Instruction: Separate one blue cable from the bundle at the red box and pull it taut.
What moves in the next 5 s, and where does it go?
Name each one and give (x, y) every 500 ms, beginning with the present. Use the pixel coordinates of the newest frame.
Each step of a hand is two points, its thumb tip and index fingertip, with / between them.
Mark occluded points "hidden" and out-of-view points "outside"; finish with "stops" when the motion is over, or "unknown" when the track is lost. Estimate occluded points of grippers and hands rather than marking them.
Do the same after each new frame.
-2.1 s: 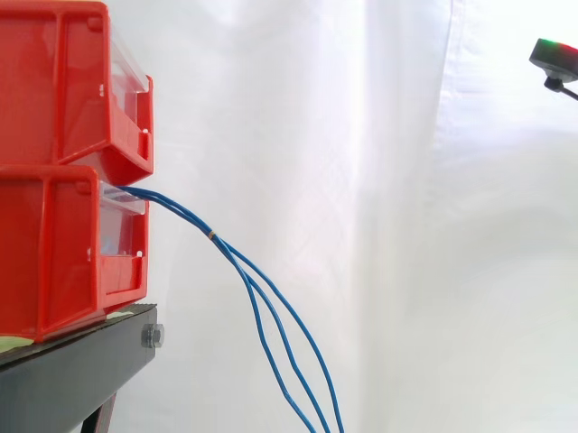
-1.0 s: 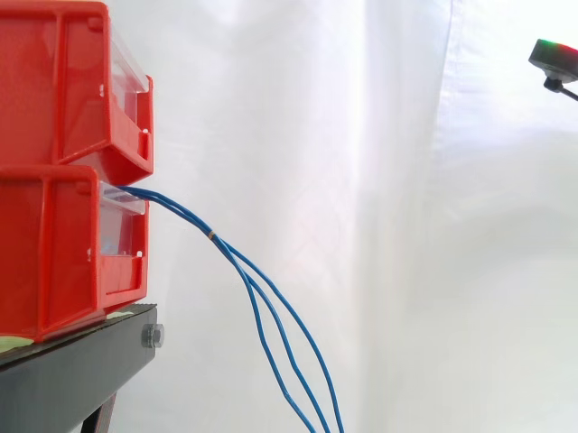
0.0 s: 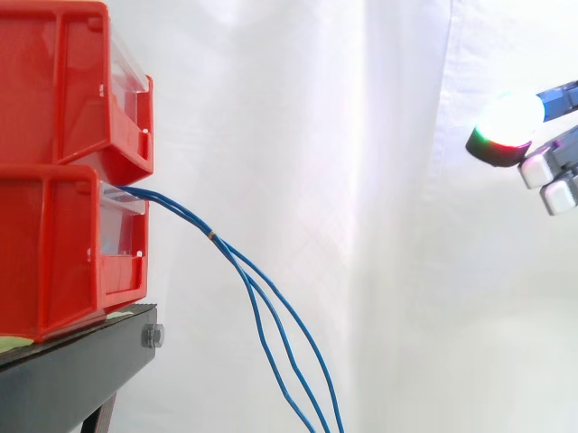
blue cable: (259, 272) (259, 272) (259, 272) (259, 272) (259, 272) (259, 272) (259, 272) (258, 274) (255, 276) (270, 270) (276, 268)
blue cable with yellow tape: (247, 281) (247, 281) (247, 281) (247, 281) (247, 281) (247, 281) (247, 281) (245, 281) (242, 281) (253, 277) (257, 276)
blue cable: (252, 281) (252, 281) (252, 281) (252, 281) (252, 281) (252, 281) (252, 281) (250, 282) (248, 282) (266, 277) (273, 274)
five-fingered robot hand: (576, 11)/(504, 114) (574, 94)/(467, 196) (548, 153)/(432, 246) (512, 199)/(400, 287) (480, 241)/(371, 326) (433, 253)/(326, 329) (380, 271)/(270, 347) (348, 261)/(233, 339) (324, 242)/(204, 320) (298, 209)/(189, 269) (292, 202)/(193, 258)

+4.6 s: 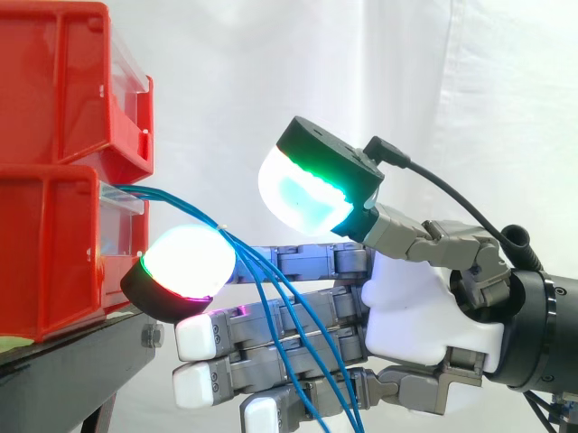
blue cable: (274, 269) (277, 268) (280, 268) (281, 265) (285, 260) (288, 259) (287, 259) (287, 260) (280, 265) (269, 273) (267, 276)
blue cable with yellow tape: (256, 276) (257, 276) (259, 275) (262, 273) (270, 268) (275, 266) (276, 267) (278, 267) (274, 270) (267, 276) (256, 284)
blue cable: (270, 275) (274, 274) (277, 272) (273, 273) (275, 271) (279, 269) (281, 269) (282, 269) (277, 272) (267, 277) (265, 278)
five-fingered robot hand: (293, 201)/(187, 257) (292, 202)/(194, 258) (290, 206)/(201, 259) (284, 216)/(203, 257) (284, 223)/(210, 254) (283, 227)/(218, 254) (280, 226)/(224, 257) (277, 226)/(230, 260) (277, 230)/(233, 274) (279, 237)/(235, 297) (287, 272)/(240, 306)

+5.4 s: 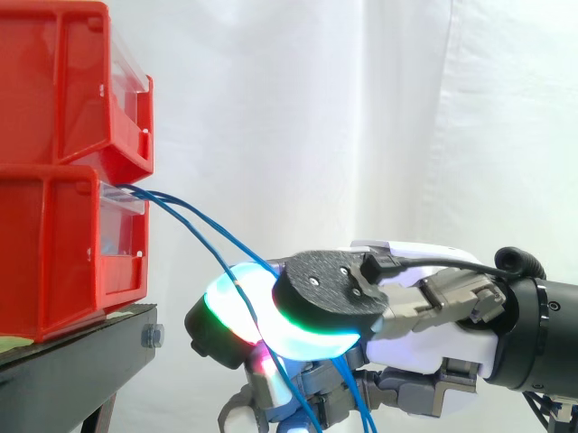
blue cable: (275, 273) (270, 270) (280, 263) (291, 257) (301, 251) (295, 259) (296, 261) (305, 254) (312, 248) (316, 243) (309, 253)
blue cable with yellow tape: (244, 296) (256, 275) (267, 269) (278, 263) (289, 257) (290, 257) (297, 255) (304, 251) (307, 249) (305, 246) (241, 268)
blue cable: (274, 273) (268, 270) (279, 263) (289, 256) (300, 249) (291, 260) (291, 262) (300, 252) (309, 242) (305, 235) (306, 250)
five-fingered robot hand: (300, 334)/(246, 296) (283, 221)/(246, 296) (280, 216)/(245, 281) (277, 212)/(244, 266) (275, 207)/(244, 252) (294, 227)/(261, 277) (295, 214)/(269, 282) (294, 183)/(265, 265) (299, 152)/(254, 244) (284, 192)/(247, 235) (314, 247)/(252, 248)

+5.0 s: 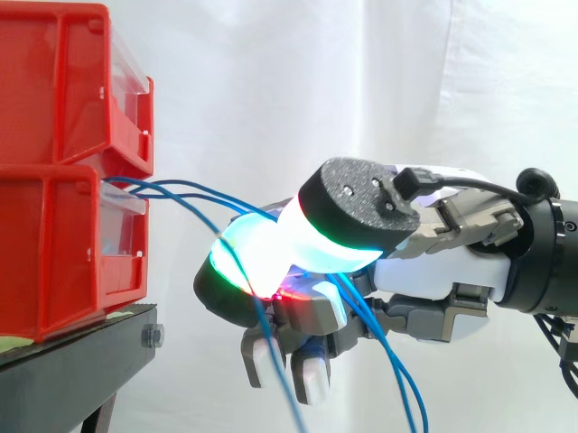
blue cable: (309, 253) (304, 258) (308, 256) (316, 249) (331, 221) (345, 195) (342, 220) (342, 236) (343, 241) (342, 242) (348, 229)
blue cable with yellow tape: (241, 268) (250, 270) (256, 272) (257, 271) stops
blue cable: (306, 250) (309, 250) (304, 252) (312, 246) (326, 219) (340, 193) (342, 220) (343, 237) (344, 243) (343, 246) (350, 232)
five-fingered robot hand: (314, 247)/(252, 248) (292, 144)/(248, 262) (294, 153)/(240, 262) (301, 157)/(245, 258) (318, 139)/(264, 237) (330, 111)/(276, 214) (336, 148)/(291, 245) (341, 174)/(296, 263) (347, 195)/(302, 273) (354, 218)/(311, 284) (345, 207)/(310, 258)

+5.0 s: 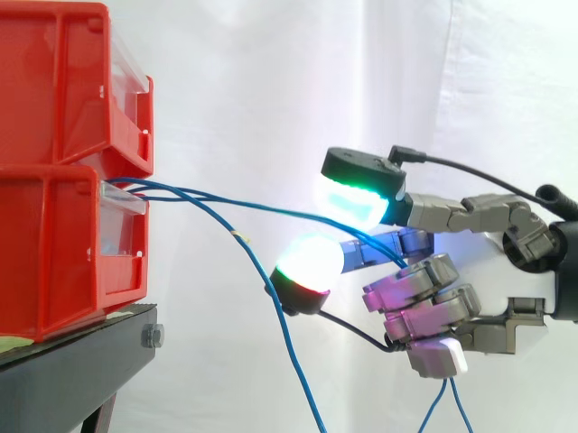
blue cable: (348, 229) (352, 229) (352, 236) (354, 225) (355, 213) (357, 203) (356, 200) (356, 196) (351, 198) (346, 201) (342, 211)
blue cable: (350, 232) (354, 231) (352, 238) (358, 235) (363, 231) (349, 234) (255, 261) (161, 288) (163, 293) (189, 293) (193, 295)
five-fingered robot hand: (345, 207)/(310, 258) (344, 206)/(308, 245) (353, 215)/(312, 253) (375, 208)/(317, 240) (397, 201)/(323, 227) (412, 194)/(325, 215) (401, 182)/(315, 205) (390, 171)/(305, 196) (378, 162)/(300, 198) (365, 153)/(295, 203) (357, 164)/(289, 215)

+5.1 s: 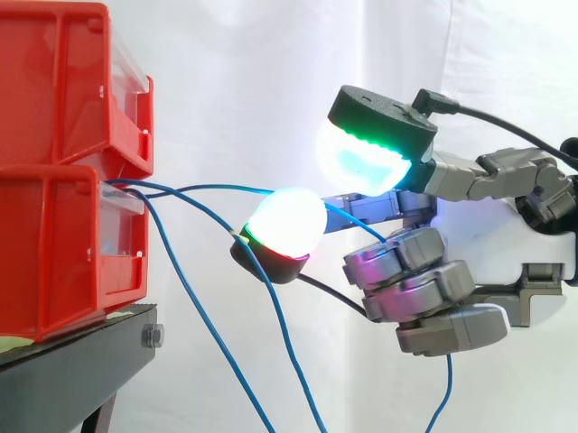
blue cable: (341, 213) (349, 214) (347, 218) (350, 208) (354, 194) (359, 180) stops
five-fingered robot hand: (355, 167)/(288, 218) (347, 180)/(291, 243) (340, 183)/(294, 253) (338, 169)/(297, 240) (338, 153)/(301, 223) (338, 136)/(305, 206) (343, 145)/(313, 201) (346, 156)/(318, 199) (342, 152)/(318, 199) (339, 130)/(318, 199) (339, 146)/(317, 195)

